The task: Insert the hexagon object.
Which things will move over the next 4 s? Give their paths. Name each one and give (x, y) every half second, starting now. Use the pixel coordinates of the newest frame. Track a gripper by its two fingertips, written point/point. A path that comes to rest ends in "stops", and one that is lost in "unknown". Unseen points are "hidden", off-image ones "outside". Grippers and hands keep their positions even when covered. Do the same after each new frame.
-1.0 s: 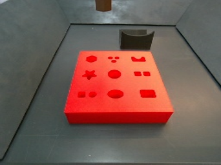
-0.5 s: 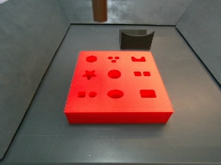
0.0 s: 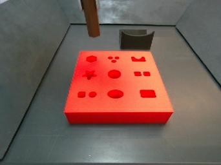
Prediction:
brown hexagonal peg: (91, 16) (88, 29) (87, 38) (89, 39) (91, 42) (88, 45) (86, 48) (86, 52) (86, 55)
gripper: (98, 8)/(82, 9) (94, 24)/(80, 25) (93, 36)/(80, 37) (95, 34)/(82, 34) (98, 38)/(84, 38) (94, 40)/(81, 41) (92, 45)/(79, 45) (91, 51)/(79, 51) (93, 53)/(80, 53)

